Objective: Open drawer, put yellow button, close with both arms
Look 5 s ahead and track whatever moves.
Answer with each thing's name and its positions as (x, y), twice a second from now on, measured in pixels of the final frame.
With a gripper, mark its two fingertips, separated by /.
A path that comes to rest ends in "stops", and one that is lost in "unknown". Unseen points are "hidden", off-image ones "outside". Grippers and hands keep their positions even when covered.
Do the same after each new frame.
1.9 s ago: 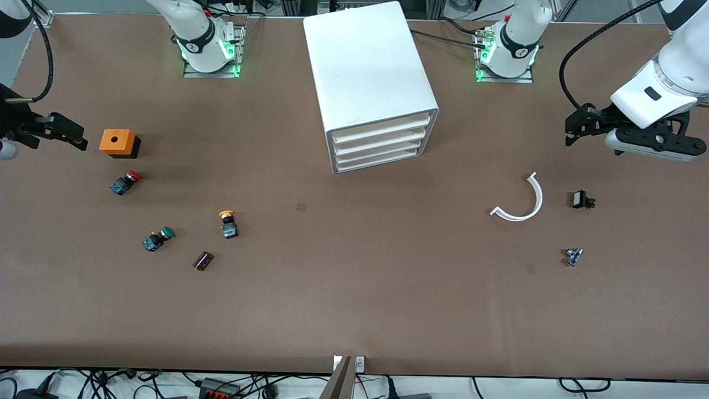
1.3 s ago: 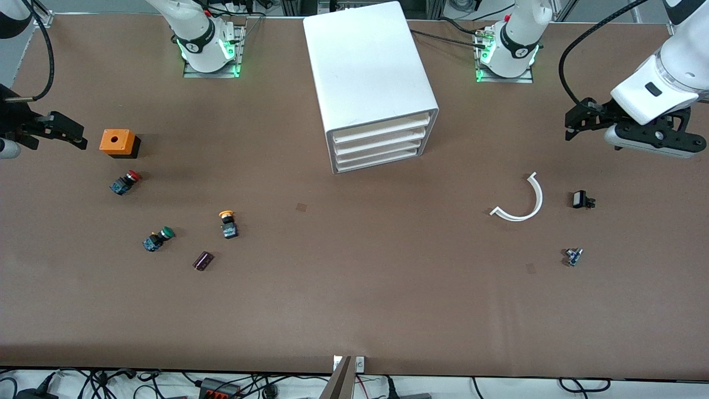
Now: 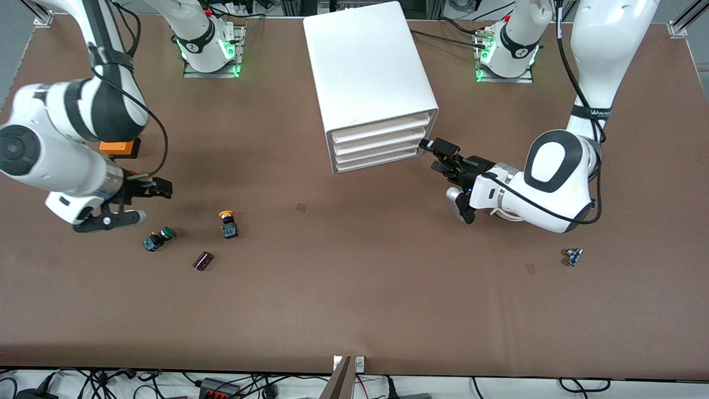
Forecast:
yellow push button: (228, 224) (228, 224) (228, 224) (228, 224) (228, 224) (228, 224) (226, 230) (244, 227) (296, 209) (348, 191) (377, 175)
white cabinet drawer: (371, 78) (371, 78) (371, 78) (372, 82) (375, 102) (379, 121) stops
robot's left gripper: (421, 143)/(432, 163) (393, 132)/(404, 151) (390, 124)/(397, 138) (391, 127)/(392, 131) (394, 144)/(396, 148) (400, 166)/(402, 171) (419, 173)/(432, 191) (479, 170)/(510, 188) (556, 185)/(603, 201) (557, 175)/(604, 181) (550, 153)/(593, 157)
robot's right gripper: (130, 201)/(166, 195) (168, 220)/(201, 213) (196, 227)/(227, 220) (206, 231)/(235, 225) (216, 230)/(244, 224) (219, 230)/(237, 227) (219, 241)/(232, 238) (224, 244)/(239, 239) (295, 217)/(310, 210) (341, 199)/(357, 191) (369, 182)/(384, 177)

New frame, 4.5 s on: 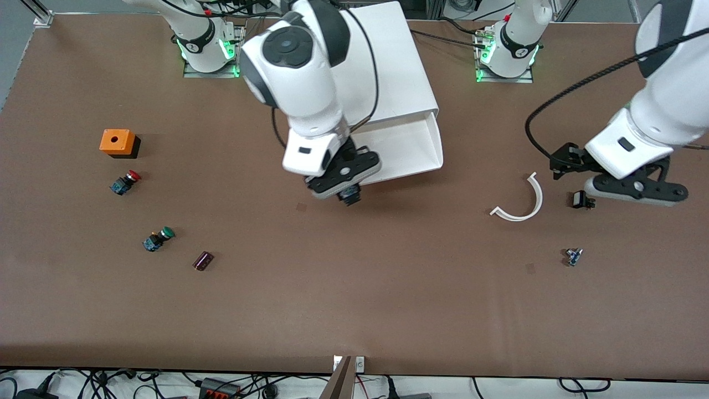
yellow push button: (349, 191) (378, 175) (382, 163) (386, 155) (388, 152) stops
robot's left gripper: (556, 175)/(603, 181) (550, 152)/(593, 157) (548, 152)/(591, 156) (547, 151)/(590, 156) (546, 151)/(590, 156) (546, 151)/(589, 156) (546, 151)/(589, 156) (533, 148)/(576, 150) (494, 142)/(536, 148) (436, 176)/(473, 175) (393, 192)/(426, 188)
robot's right gripper: (343, 198)/(358, 190) (369, 182)/(384, 177) (374, 169)/(388, 164) (376, 162)/(391, 158) (380, 157)/(394, 153) (378, 156)/(395, 152) (370, 158)/(404, 151) (315, 184)/(356, 183) (211, 207)/(251, 212) (131, 213)/(172, 220) (58, 201)/(101, 210)

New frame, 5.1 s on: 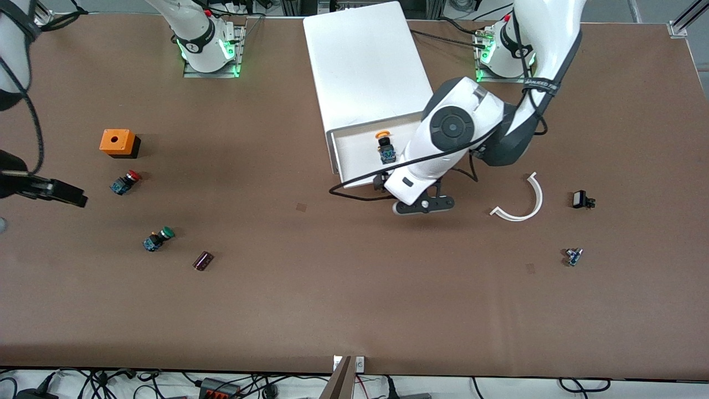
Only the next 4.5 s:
white cabinet drawer: (380, 126) (379, 121) (376, 102) (372, 86) (372, 83) stops
robot's left gripper: (384, 189)/(417, 185) (376, 180)/(409, 177) (370, 156)/(402, 155) (369, 142)/(401, 142) (369, 141)/(401, 141) (409, 170)/(443, 168) (508, 184)/(548, 186) (578, 152)/(623, 159) (581, 150)/(626, 155) (576, 142)/(621, 149)
robot's right gripper: (39, 195)/(83, 202) (19, 170)/(65, 174) (31, 154)/(77, 157) (41, 140)/(85, 143) stops

